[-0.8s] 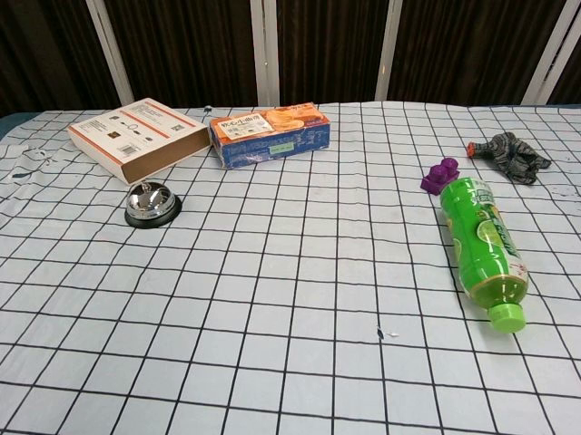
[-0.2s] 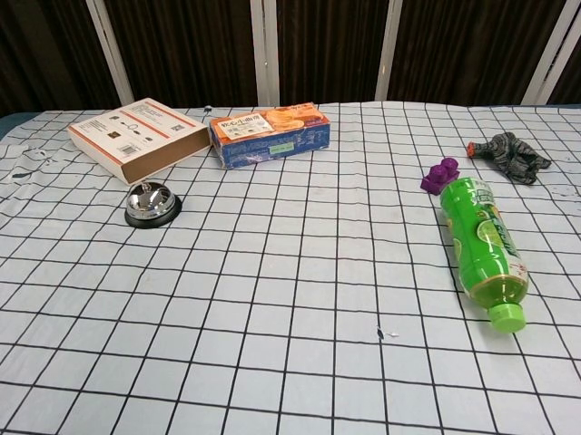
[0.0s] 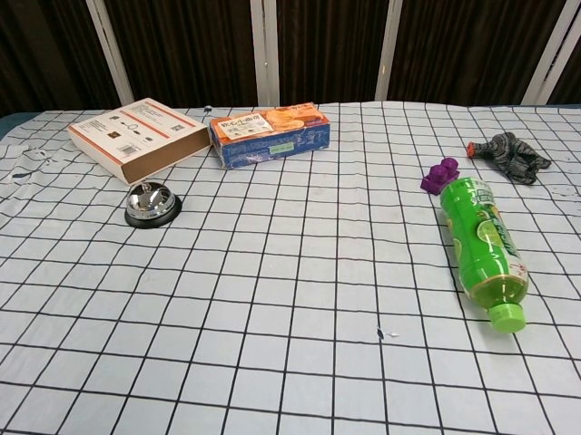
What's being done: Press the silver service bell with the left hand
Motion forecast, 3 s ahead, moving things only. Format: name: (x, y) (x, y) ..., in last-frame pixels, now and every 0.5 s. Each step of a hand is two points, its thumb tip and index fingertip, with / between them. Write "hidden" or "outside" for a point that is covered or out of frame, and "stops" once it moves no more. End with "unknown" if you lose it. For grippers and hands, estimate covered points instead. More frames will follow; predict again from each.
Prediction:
left robot hand: outside outside (57, 144)/(84, 98) (137, 187)/(173, 152) (152, 211)/(186, 179) outside outside

